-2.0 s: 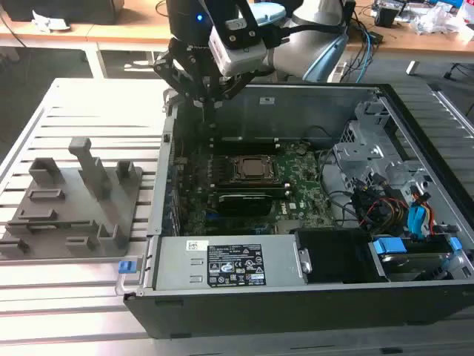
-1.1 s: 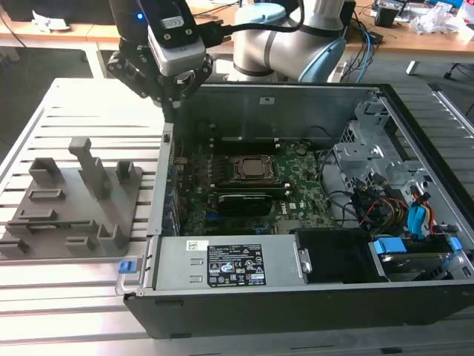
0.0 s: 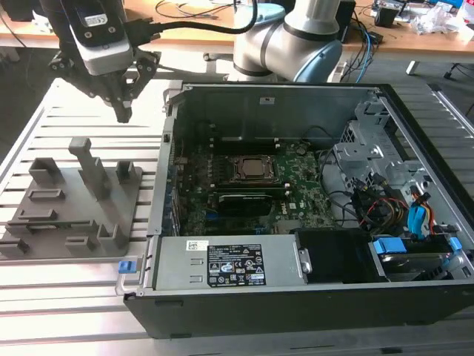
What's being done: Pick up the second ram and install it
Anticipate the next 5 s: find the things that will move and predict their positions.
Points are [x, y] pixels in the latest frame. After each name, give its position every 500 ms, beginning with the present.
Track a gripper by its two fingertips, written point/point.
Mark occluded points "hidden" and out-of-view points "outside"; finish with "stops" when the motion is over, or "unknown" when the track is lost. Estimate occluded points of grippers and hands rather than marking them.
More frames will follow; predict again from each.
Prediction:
gripper: [114, 126]/[113, 126] [93, 126]/[93, 126] [79, 127]/[79, 127] [59, 127]/[59, 127] [33, 127]/[33, 127] [14, 128]/[13, 128] outside outside stops

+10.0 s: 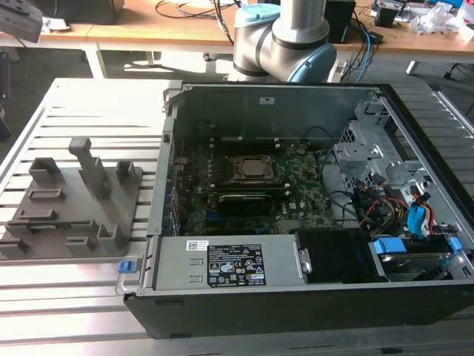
gripper: outside outside outside outside outside outside [1, 158]/outside [3, 161]/outside [7, 165]/[2, 173] [9, 169]/[4, 176] [12, 172]/[7, 180]

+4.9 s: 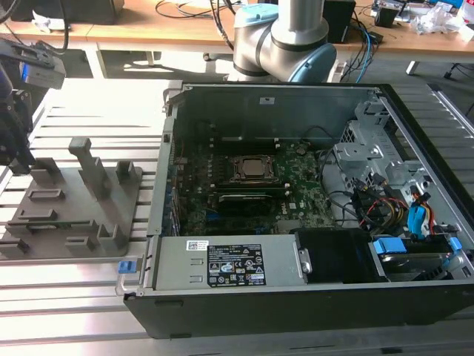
gripper: [12, 172]/[7, 179] [15, 175]/[10, 183] [17, 178]/[12, 185] [19, 180]/[14, 188] [22, 184]/[17, 191] [24, 187]/[19, 194] [26, 189]/[22, 197] [28, 192]/[24, 199] [30, 195]/[26, 202] [32, 197]/[28, 204] [36, 202]/[32, 209]

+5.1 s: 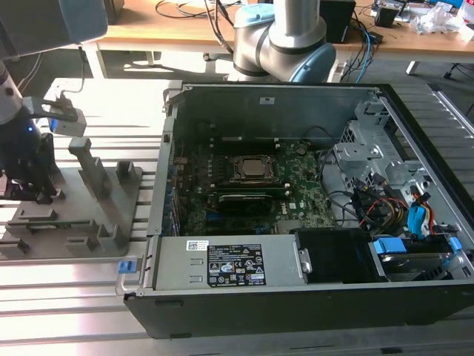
gripper: [37, 203]/[33, 210] [35, 212]/[31, 219] [37, 223]/[33, 231] [40, 226]/[37, 233] [42, 228]/[39, 235] [43, 230]/[40, 237] stops

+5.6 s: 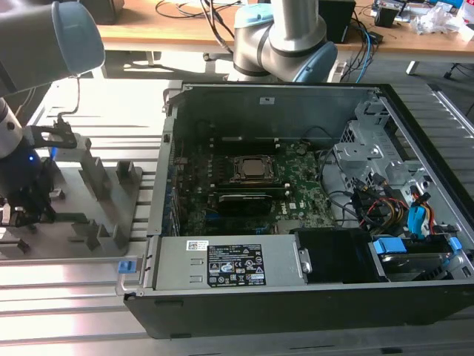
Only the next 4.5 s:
green RAM stick: [45, 218] [42, 213] [39, 208] [34, 200] [31, 192] [28, 184] [26, 174] [23, 163] [19, 151] [17, 140]
gripper: [36, 225]/[35, 227] [33, 221]/[32, 224] [27, 216]/[26, 218] [20, 208]/[19, 210] [15, 202]/[14, 204] [9, 195]/[8, 197] [1, 186]/outside outside outside outside

